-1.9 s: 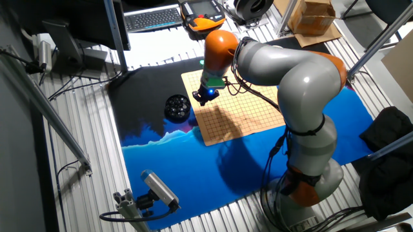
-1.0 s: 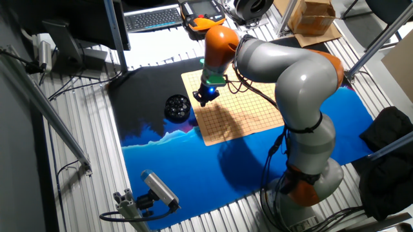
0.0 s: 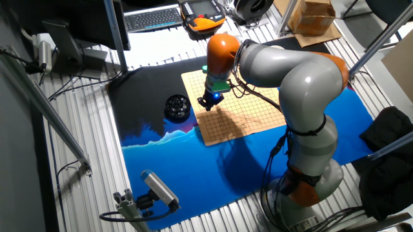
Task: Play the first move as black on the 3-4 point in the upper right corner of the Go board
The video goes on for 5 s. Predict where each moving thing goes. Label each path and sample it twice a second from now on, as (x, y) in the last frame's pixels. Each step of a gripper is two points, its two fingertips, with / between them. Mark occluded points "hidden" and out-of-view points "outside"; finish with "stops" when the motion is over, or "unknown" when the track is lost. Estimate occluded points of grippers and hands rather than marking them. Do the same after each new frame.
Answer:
black Go stone: (208, 110) (208, 110) (208, 110) (208, 110) (209, 110) (213, 112) (217, 115) (218, 117) (218, 119) stops
gripper: (207, 109)/(208, 108) (207, 108)/(208, 108) (207, 108)/(208, 108) (207, 108)/(208, 108) (207, 108)/(208, 108) (207, 109)/(208, 109) (214, 112)/(215, 112) (218, 116)/(218, 116) (217, 119)/(218, 119) stops

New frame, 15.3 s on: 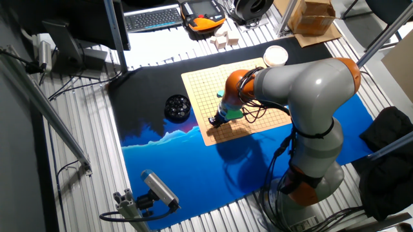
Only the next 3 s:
gripper: (215, 125)/(217, 125) (215, 124)/(218, 124) (215, 123)/(220, 122) (218, 121)/(218, 121) (221, 121)/(221, 121) (225, 120)/(225, 120) (227, 113)/(227, 113)

